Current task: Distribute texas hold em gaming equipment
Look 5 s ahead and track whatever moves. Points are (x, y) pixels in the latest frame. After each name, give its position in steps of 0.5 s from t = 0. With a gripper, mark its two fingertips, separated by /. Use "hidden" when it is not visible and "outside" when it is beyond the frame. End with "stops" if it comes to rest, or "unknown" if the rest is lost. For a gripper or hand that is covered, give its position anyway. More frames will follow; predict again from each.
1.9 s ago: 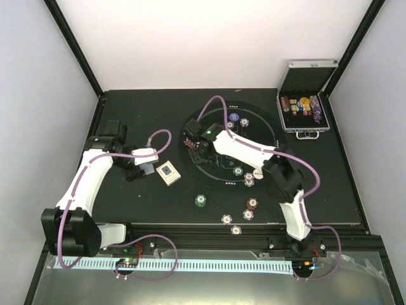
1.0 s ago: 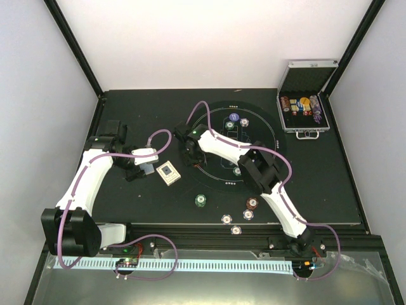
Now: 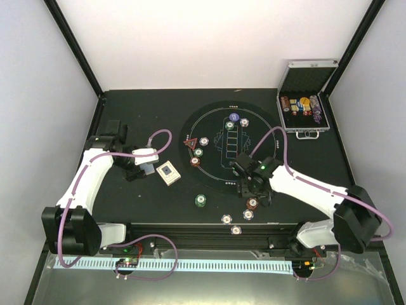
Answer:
red poker chip: (252, 203) (252, 203) (252, 203) (252, 203) (253, 205) hidden (249, 128) (253, 126) (256, 124) stops
right gripper: (244, 197)/(258, 196) (246, 203)/(258, 203) (246, 204)/(257, 204) (247, 205)/(258, 205) (247, 205)/(258, 205) (247, 171)/(258, 171) (244, 128)/(254, 128) (248, 125)/(258, 125) (251, 123)/(261, 123) (252, 122)/(263, 123) (251, 152)/(264, 153)

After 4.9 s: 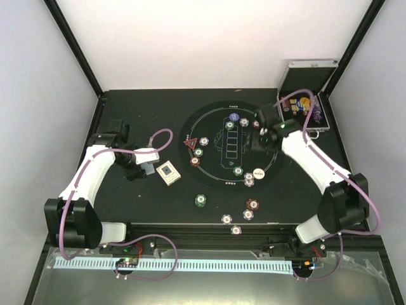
red poker chip: (253, 204) (253, 204) (253, 204) (253, 204) (253, 204) hidden hidden (250, 157) (251, 165) stops
right gripper: (251, 149)/(264, 150) (249, 169)/(262, 170) (248, 189)/(260, 190) (246, 206)/(258, 206) (246, 207)/(257, 207) (244, 200)/(255, 200) (245, 180)/(256, 180) (244, 162)/(255, 161) (244, 163)/(255, 162) (235, 154)/(246, 156) (212, 153)/(220, 158)

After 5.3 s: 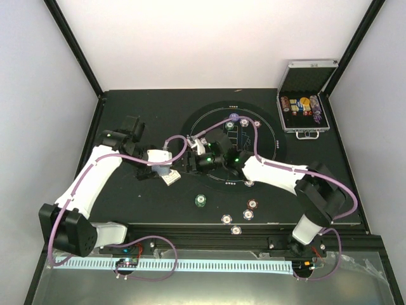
blue-backed playing card: hidden hidden hidden hidden (167, 170) (172, 168) (177, 165) (182, 162) (178, 165) (174, 168) (174, 168)
right gripper: (177, 163)/(180, 171) (164, 166)/(170, 174) (158, 168)/(166, 177) (159, 169)/(165, 175) (167, 168)/(168, 170) (172, 168)/(173, 170) (178, 164)/(178, 166) (183, 160)/(184, 162) (179, 163)/(179, 165) (176, 166)/(177, 168) (177, 168)/(178, 170)

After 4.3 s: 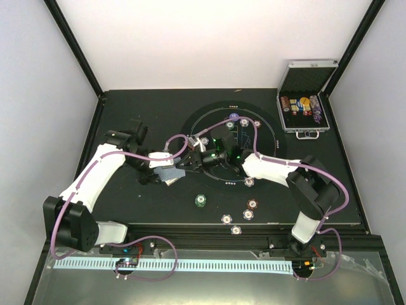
blue-backed playing card: (174, 168) (174, 168) (173, 168) (173, 168) (173, 169) (173, 170) (174, 169) (174, 168) (195, 141) (187, 123) (189, 127)
right gripper: (176, 166)/(176, 168) (177, 167)/(178, 169) (178, 169)/(179, 171) (179, 170)/(180, 172) (181, 173)/(181, 175) (182, 175)/(182, 177) (182, 174)/(183, 176) (183, 173)/(183, 175) (202, 145)/(203, 147) (192, 126)/(193, 128) (196, 124)/(199, 129)

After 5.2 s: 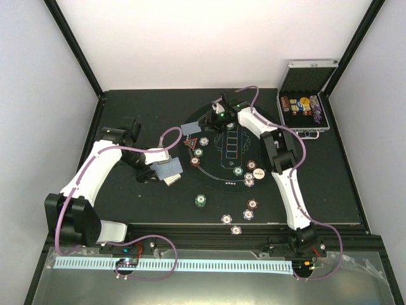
blue-backed playing card: (171, 168) (171, 168) (171, 168) (170, 168) (169, 168) (176, 166) (184, 162) (205, 137) (226, 110) stops
right gripper: (199, 121)/(204, 129) (197, 141)/(203, 151) (182, 158)/(185, 164) (177, 167)/(178, 170) (178, 170)/(178, 172) (184, 168)/(184, 170) (192, 163)/(192, 165) (212, 139)/(212, 141) (230, 112)/(230, 114) (233, 108)/(236, 114) (225, 118)/(231, 128)

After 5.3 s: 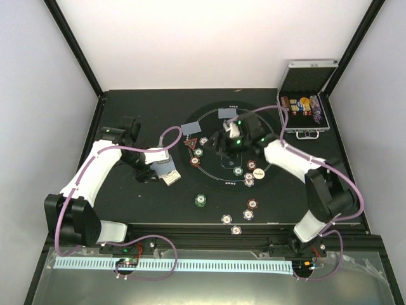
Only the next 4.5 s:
blue-backed playing card: (165, 166) (165, 166) (166, 166) (168, 178) (164, 211) stops
blue-backed playing card: hidden hidden hidden (160, 168) (160, 168) (160, 168) (161, 168) (163, 167) (167, 166) (172, 165)
right gripper: (205, 144)/(213, 153) (173, 161)/(180, 169) (167, 163)/(176, 168) (172, 161)/(176, 169) (170, 164)/(176, 170) (163, 166)/(170, 173) (159, 168)/(165, 174) (164, 166)/(165, 169) (168, 166)/(168, 168) (174, 165)/(175, 167)

